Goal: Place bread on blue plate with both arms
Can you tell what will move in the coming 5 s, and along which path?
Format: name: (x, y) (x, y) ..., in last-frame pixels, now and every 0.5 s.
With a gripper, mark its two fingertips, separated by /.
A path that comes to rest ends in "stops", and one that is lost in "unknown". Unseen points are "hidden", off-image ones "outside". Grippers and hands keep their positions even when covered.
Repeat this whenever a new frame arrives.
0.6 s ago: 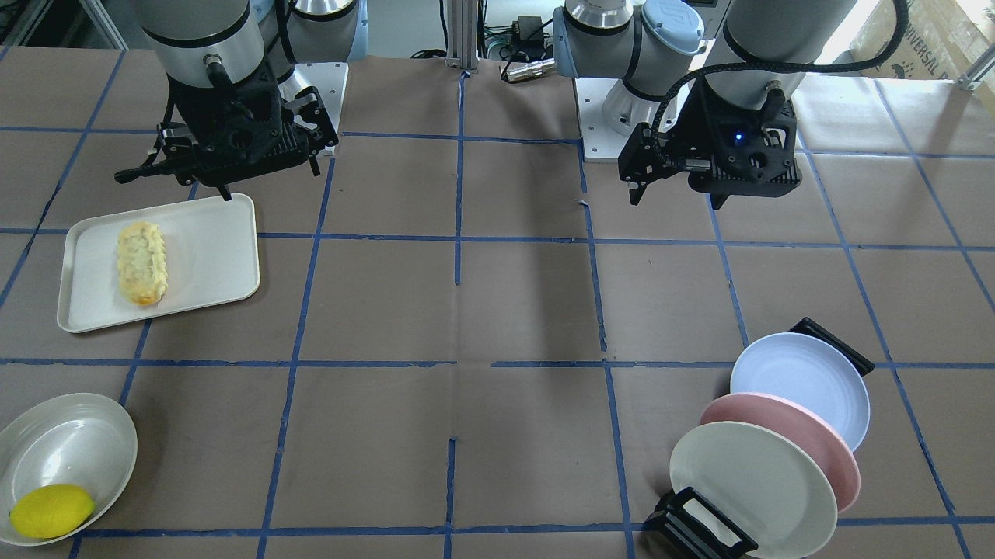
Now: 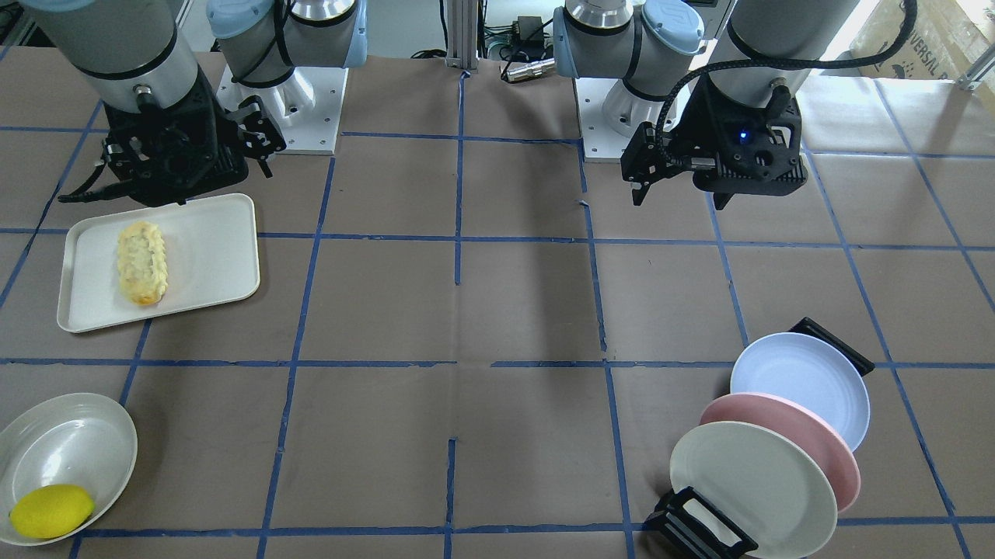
yellow bread: (141, 262) (141, 262) (141, 262) (141, 262) (141, 262) (142, 254) (147, 215) (182, 187) (245, 171) (308, 154) (309, 155)
blue plate: (801, 391) (801, 391) (801, 391) (801, 391) (801, 391) (800, 391) (798, 389) (802, 376) (810, 352) (818, 328) (710, 291)
robot's left gripper: (712, 205)/(638, 201) (763, 220)/(690, 216) (864, 265)/(795, 255) (923, 332)/(860, 319) (919, 403)/(868, 390) (876, 410)/(841, 400) (854, 403)/(835, 398) (851, 400)/(848, 399) (868, 388)/(865, 387) (876, 335)/(872, 333) (792, 280)/(787, 279)
robot's right gripper: (267, 173)/(188, 197) (217, 193)/(151, 216) (180, 231)/(120, 246) (173, 254)/(114, 264) (170, 266)/(115, 275) (142, 269)/(124, 271) (122, 233)/(114, 234) (217, 170)/(210, 170) (305, 143)/(299, 142) (314, 142)/(307, 141) (314, 143)/(307, 142)

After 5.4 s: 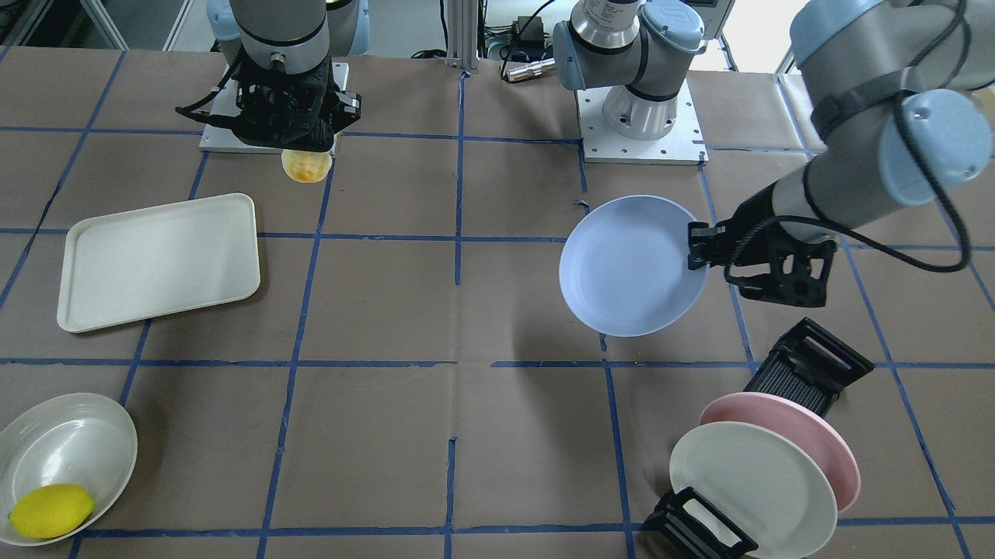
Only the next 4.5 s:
yellow bread: (309, 155) (310, 159) (333, 208) (371, 289) (419, 324) (447, 365) (454, 380) stops
blue plate: (633, 266) (533, 305) (479, 332) (456, 349) stops
robot's left gripper: (695, 266)/(690, 265) (582, 304)/(577, 303) (523, 342)/(519, 341) (516, 353)/(508, 351) (561, 356)/(511, 345) (644, 310)/(581, 303) (676, 256)/(608, 252) (686, 248)/(615, 244) (717, 232)/(643, 231) (727, 224)/(652, 224)
robot's right gripper: (312, 144)/(306, 143) (310, 145)/(304, 144) (325, 171)/(319, 171) (372, 273)/(366, 273) (412, 330)/(406, 331) (462, 372)/(452, 373) (468, 374)/(421, 379) (376, 302)/(304, 316) (307, 217)/(236, 228) (308, 214)/(238, 225)

